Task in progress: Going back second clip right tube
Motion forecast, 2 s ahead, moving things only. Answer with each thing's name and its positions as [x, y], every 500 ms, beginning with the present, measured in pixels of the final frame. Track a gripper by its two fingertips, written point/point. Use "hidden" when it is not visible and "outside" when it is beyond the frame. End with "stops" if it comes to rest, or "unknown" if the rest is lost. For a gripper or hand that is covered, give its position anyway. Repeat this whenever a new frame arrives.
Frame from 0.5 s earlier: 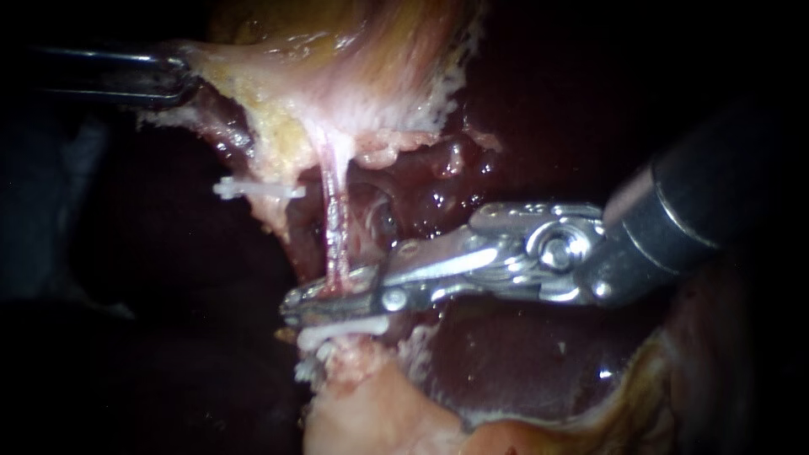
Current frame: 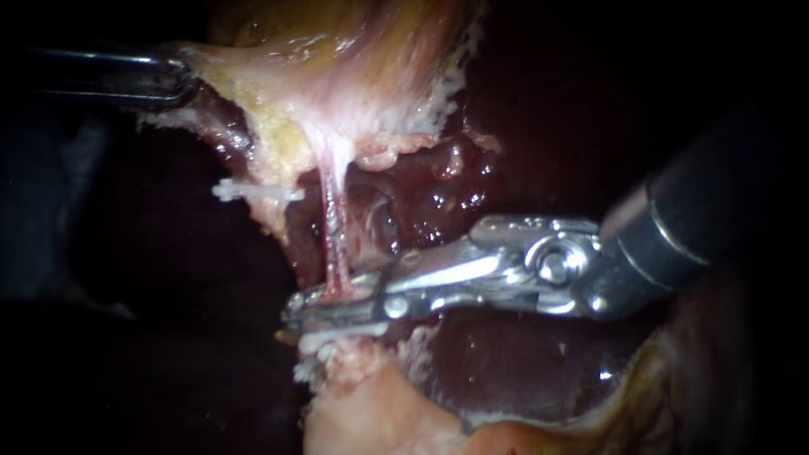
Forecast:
white surgical clip: [335, 301] [351, 286] [347, 285] [343, 284] [360, 285]
yellowish gallbladder: [331, 75] [331, 72] [331, 72] [331, 72] [354, 77]
left gripper: [202, 62]/[197, 96] [202, 62]/[197, 95] [203, 63]/[198, 95] [203, 63]/[198, 96] [251, 83]/[244, 114]
right gripper: [293, 300]/[284, 321] [313, 281]/[302, 344] [385, 255]/[379, 326] [457, 229]/[455, 308] [480, 222]/[479, 304]

